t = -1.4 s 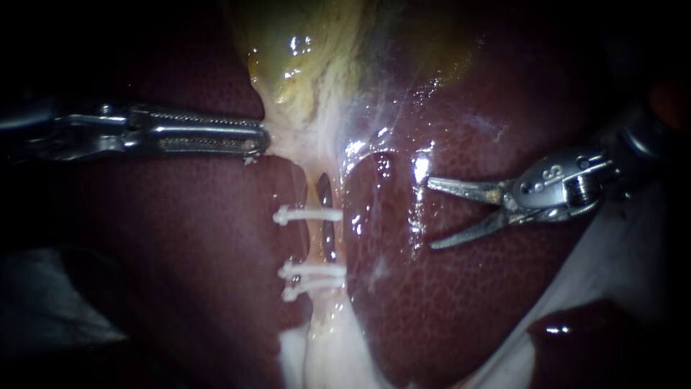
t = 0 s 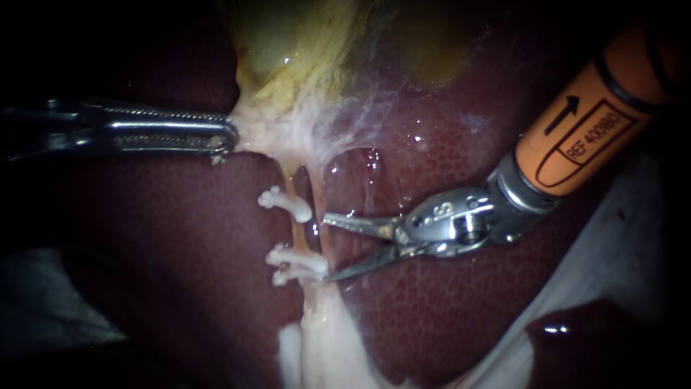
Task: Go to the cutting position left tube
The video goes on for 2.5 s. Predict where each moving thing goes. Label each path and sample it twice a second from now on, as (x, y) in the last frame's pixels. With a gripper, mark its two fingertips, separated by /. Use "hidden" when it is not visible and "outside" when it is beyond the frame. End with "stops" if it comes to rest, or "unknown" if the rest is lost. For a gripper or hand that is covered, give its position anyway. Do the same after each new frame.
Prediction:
tube with white clips: (298, 231) (297, 232) (295, 232) (294, 232) (288, 239) (284, 244)
right gripper: (323, 219)/(324, 280) (296, 219)/(300, 276) (270, 219)/(276, 273) (243, 218)/(252, 269) (226, 233)/(237, 284) (212, 244)/(225, 296)

